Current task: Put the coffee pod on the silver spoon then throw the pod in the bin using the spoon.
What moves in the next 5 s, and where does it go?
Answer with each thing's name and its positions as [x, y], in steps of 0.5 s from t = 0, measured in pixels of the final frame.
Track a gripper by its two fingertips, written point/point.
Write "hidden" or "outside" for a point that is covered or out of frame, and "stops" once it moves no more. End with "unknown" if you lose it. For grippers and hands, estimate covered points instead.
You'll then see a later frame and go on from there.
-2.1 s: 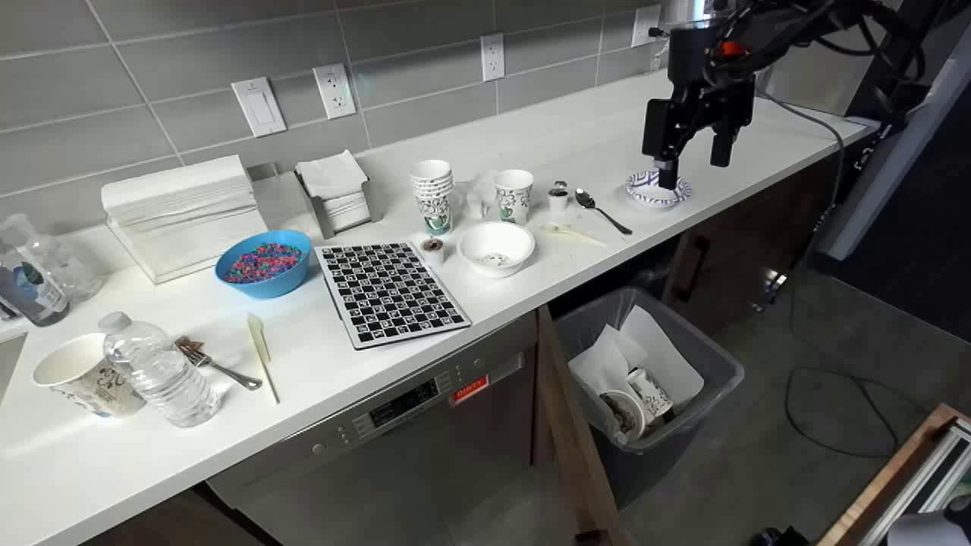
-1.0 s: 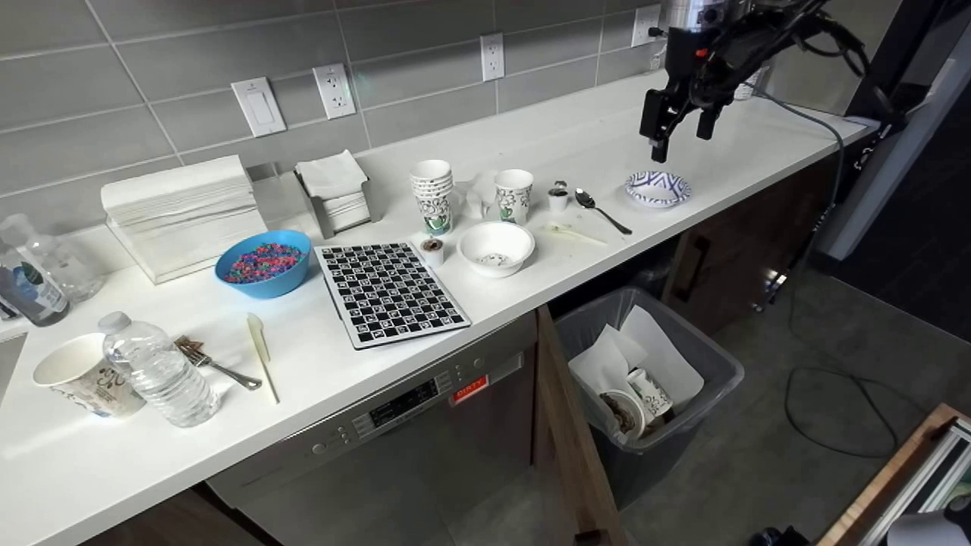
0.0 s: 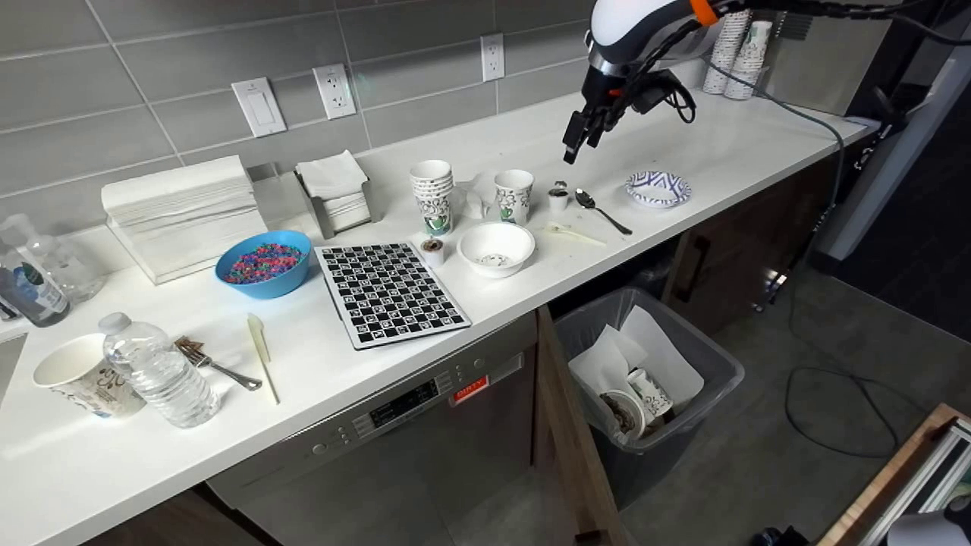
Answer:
gripper: [591, 146]/[570, 161] [573, 159]/[555, 174] [579, 162]/[557, 178] [579, 172]/[559, 188] [571, 175]/[553, 192] [564, 182]/[547, 199] [560, 187]/[546, 200] [562, 187]/[549, 200] [562, 193]/[552, 203] stops

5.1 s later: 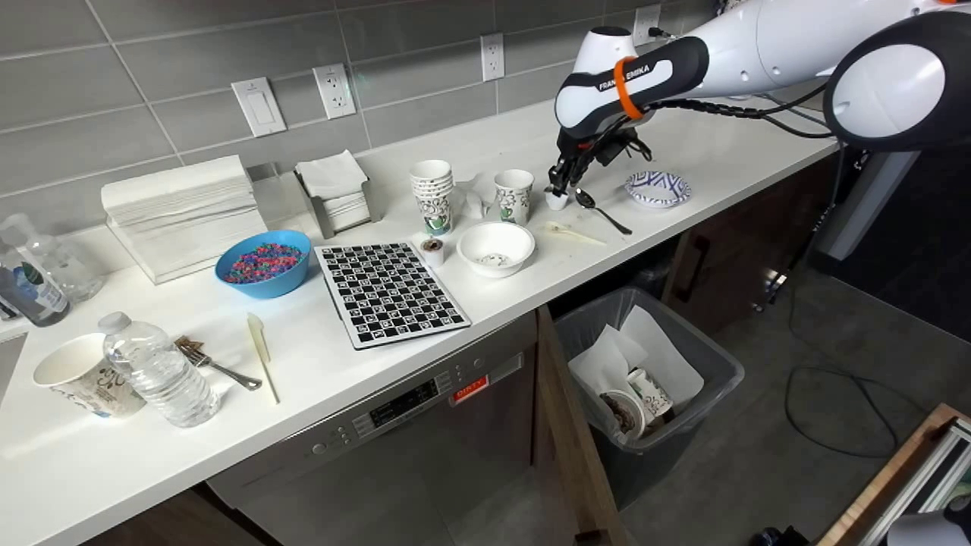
white coffee pod: [557, 197] [564, 193] [572, 188] [581, 188] stops
gripper: [560, 192]/[557, 195] [561, 187]/[559, 189] [571, 179]/[569, 181] [588, 184]/[585, 186] [594, 183]/[591, 185] [593, 183]/[590, 185] [590, 180]/[587, 182] [589, 184]/[586, 185] stops

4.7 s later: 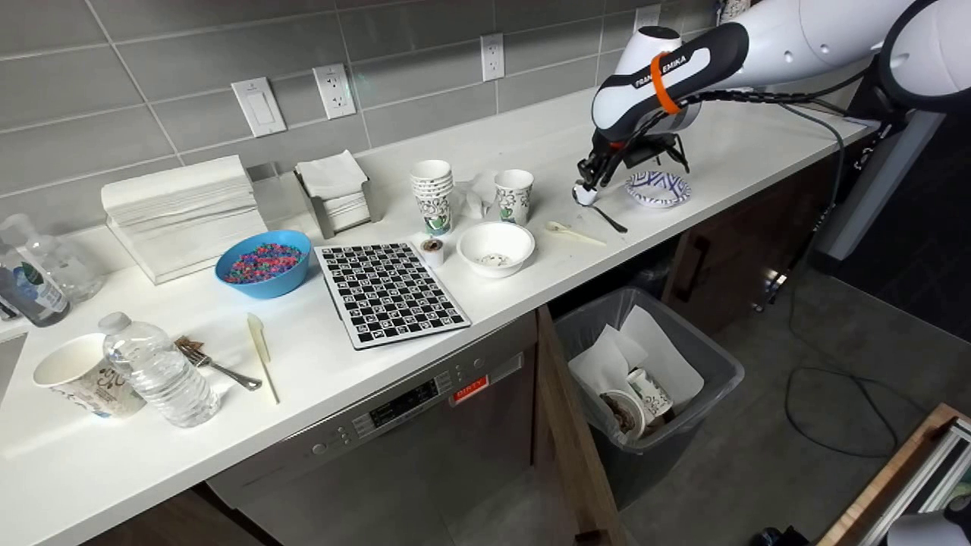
gripper: [589, 187]/[586, 189] [589, 188]/[586, 190] [588, 188]/[585, 190] [588, 188]/[585, 190] [590, 187]/[583, 190] [591, 186]/[582, 191] [594, 185]/[580, 192] [600, 179]/[576, 192] [600, 182]/[574, 193] [614, 196]/[586, 207] [620, 199]/[592, 209]

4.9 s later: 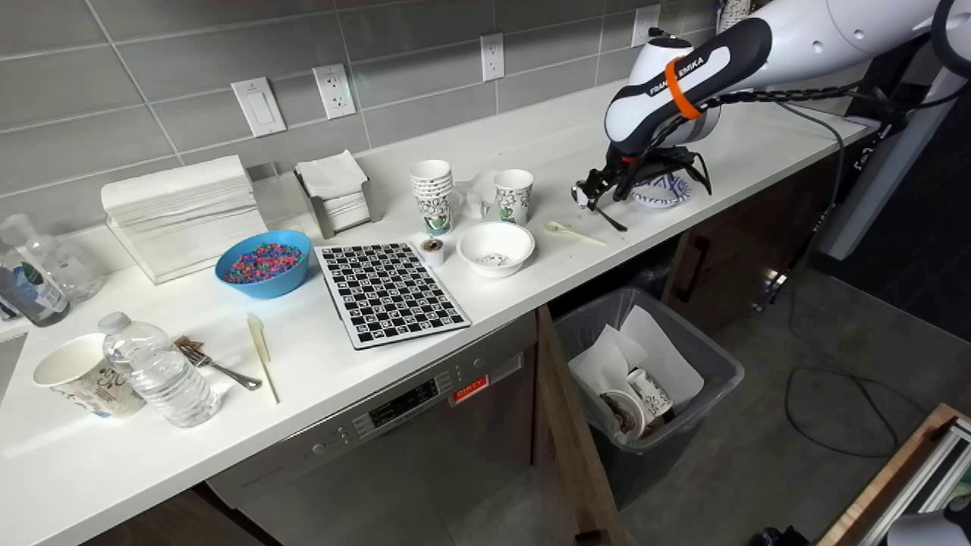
gripper: [620, 198]/[591, 209] [620, 201]/[592, 212] [614, 203]/[588, 213] [607, 205]/[588, 212] [602, 206]/[590, 211] [598, 207]/[592, 210] stops

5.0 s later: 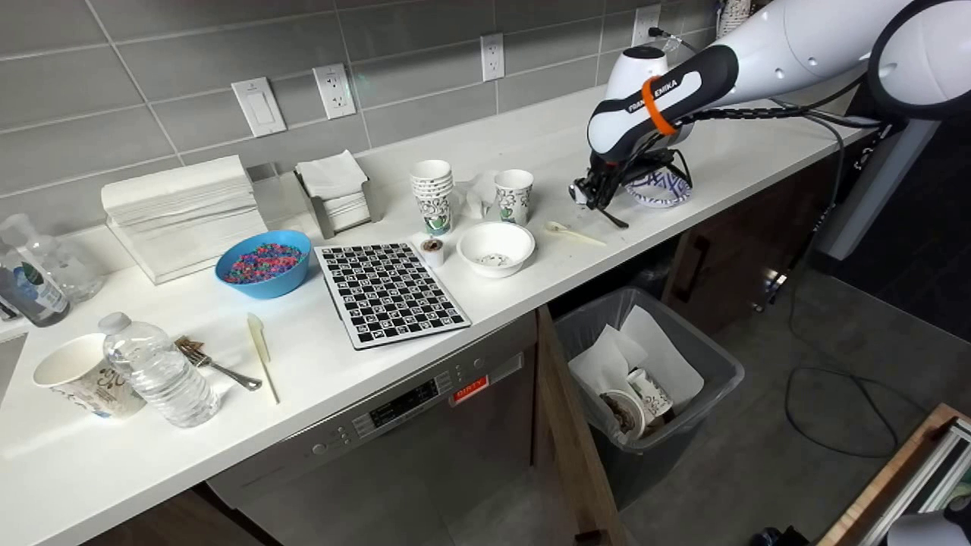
white coffee pod: [581, 191] [580, 187] [586, 188] [590, 190] [594, 192] [600, 197] [605, 202] [614, 209] [635, 219] [653, 228] [662, 231]
silver spoon: [599, 208] [600, 203] [607, 205] [614, 206] [621, 206] [627, 208] [633, 210] [642, 211] [671, 212] [698, 212] [709, 213]
gripper: [592, 205]/[590, 207] [592, 200]/[590, 201] [600, 202]/[598, 203] [610, 203]/[608, 206] [612, 204]/[610, 206] [614, 212]/[612, 215] [618, 210]/[618, 213] [632, 214]/[633, 217] [665, 219]/[666, 222] [689, 218]/[690, 221] [699, 220]/[701, 222]

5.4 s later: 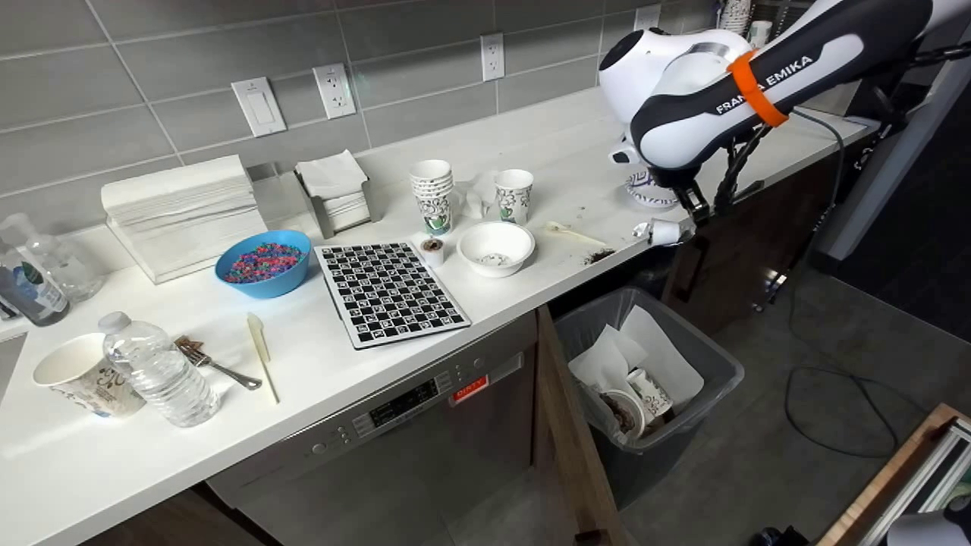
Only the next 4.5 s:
silver spoon: [709, 214] [709, 213] [707, 210] [687, 204] [656, 198] [625, 192] [601, 198] [591, 206] stops
gripper: [700, 220]/[702, 222] [700, 218]/[703, 221] [703, 215]/[705, 218] [676, 203]/[677, 206] [650, 195]/[650, 198] [619, 190]/[618, 193] [595, 199]/[594, 201] [586, 208]/[585, 210] [582, 206]/[580, 209] [581, 189]/[571, 204]

